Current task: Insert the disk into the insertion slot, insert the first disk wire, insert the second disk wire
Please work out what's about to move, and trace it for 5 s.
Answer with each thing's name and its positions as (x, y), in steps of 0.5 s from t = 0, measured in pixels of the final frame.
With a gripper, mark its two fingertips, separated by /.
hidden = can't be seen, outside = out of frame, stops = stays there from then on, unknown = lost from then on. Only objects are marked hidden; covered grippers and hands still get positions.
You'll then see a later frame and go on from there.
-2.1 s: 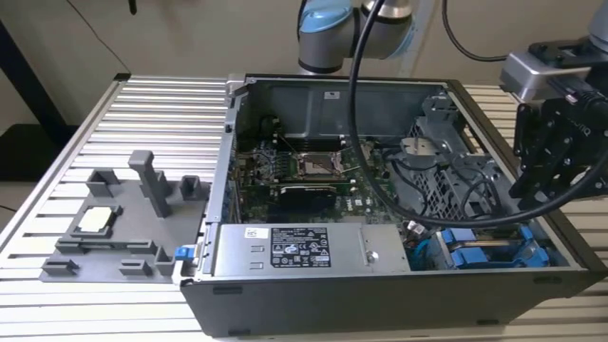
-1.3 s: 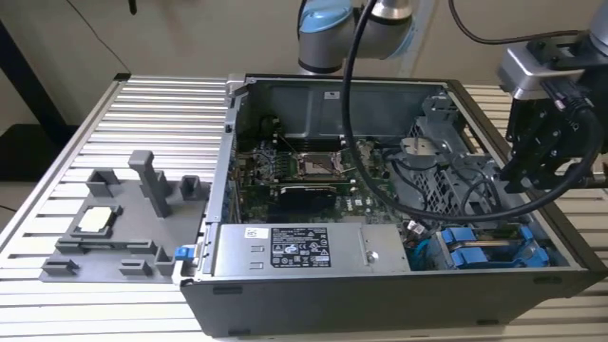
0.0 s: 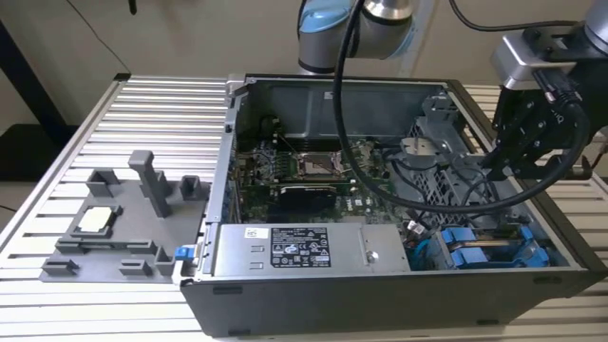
gripper: (490, 166)/(495, 177) (485, 162)/(490, 173) (485, 162)/(490, 173) (482, 157)/(491, 178) (477, 156)/(486, 177) (472, 156)/(481, 177) (467, 155)/(476, 176) (462, 154)/(471, 175) (458, 154)/(468, 174) (454, 153)/(464, 174) (447, 153)/(457, 173)

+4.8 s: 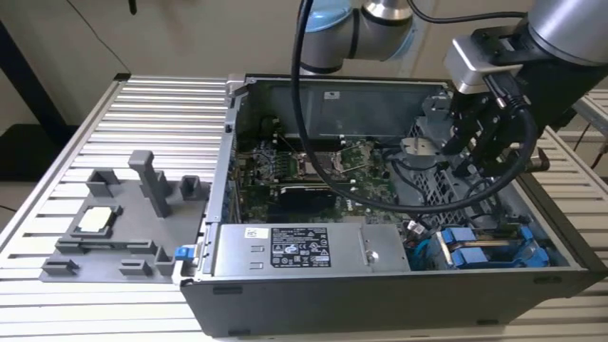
black disk wire: (416, 168) (416, 168) (416, 168) (416, 168) (416, 168) (416, 168) (417, 169) (418, 171) (420, 174) (423, 176) (429, 179)
gripper: (450, 153)/(461, 173) (443, 153)/(452, 173) (439, 153)/(449, 174) (440, 154)/(449, 173) (442, 159)/(446, 169) (443, 162)/(445, 166) (443, 163)/(445, 167) (445, 168)/(447, 172) (449, 174)/(451, 178) (453, 179)/(455, 183) (460, 185)/(462, 190)

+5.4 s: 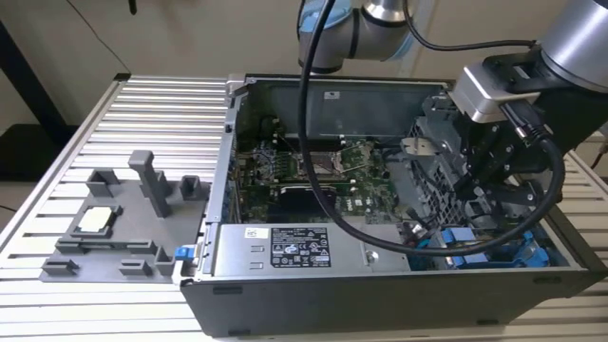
black disk wire: (435, 181) (441, 184) (446, 187) (450, 190) (455, 193) (459, 195) (462, 196) stops
gripper: (464, 191)/(466, 195) (468, 199)/(471, 203) (473, 206)/(476, 210) (481, 207)/(484, 212) (491, 212)/(493, 217) (493, 218)/(495, 223) (496, 220)/(499, 225) stops

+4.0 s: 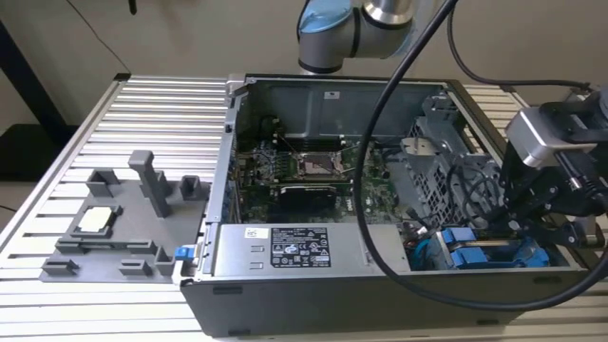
gripper: (498, 221)/(500, 226) (499, 222)/(501, 227) (498, 222)/(500, 227) (496, 224)/(499, 228) (494, 225)/(497, 230) (494, 226)/(496, 231) (494, 227)/(496, 231) (496, 229)/(499, 233) (495, 227)/(498, 232) (500, 234)/(502, 239) (498, 231)/(503, 242)

